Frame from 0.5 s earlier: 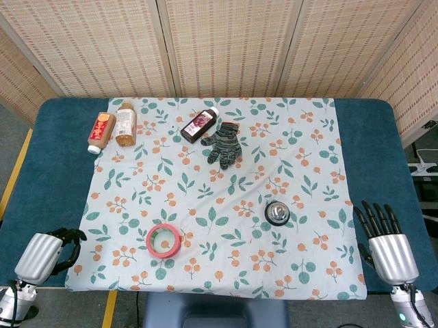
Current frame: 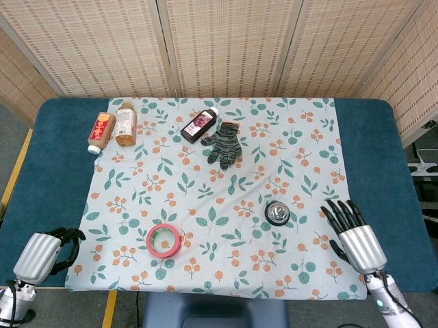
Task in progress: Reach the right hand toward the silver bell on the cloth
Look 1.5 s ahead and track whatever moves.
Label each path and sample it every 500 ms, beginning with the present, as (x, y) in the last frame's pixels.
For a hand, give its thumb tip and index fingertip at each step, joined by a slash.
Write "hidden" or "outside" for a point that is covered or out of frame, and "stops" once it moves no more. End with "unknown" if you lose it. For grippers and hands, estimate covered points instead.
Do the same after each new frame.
silver bell: (277, 213) (276, 213) (274, 205) (269, 203)
right robot hand: (331, 241)/(322, 207) (280, 221)/(263, 199) (277, 213)/(261, 189) (281, 213)/(264, 191)

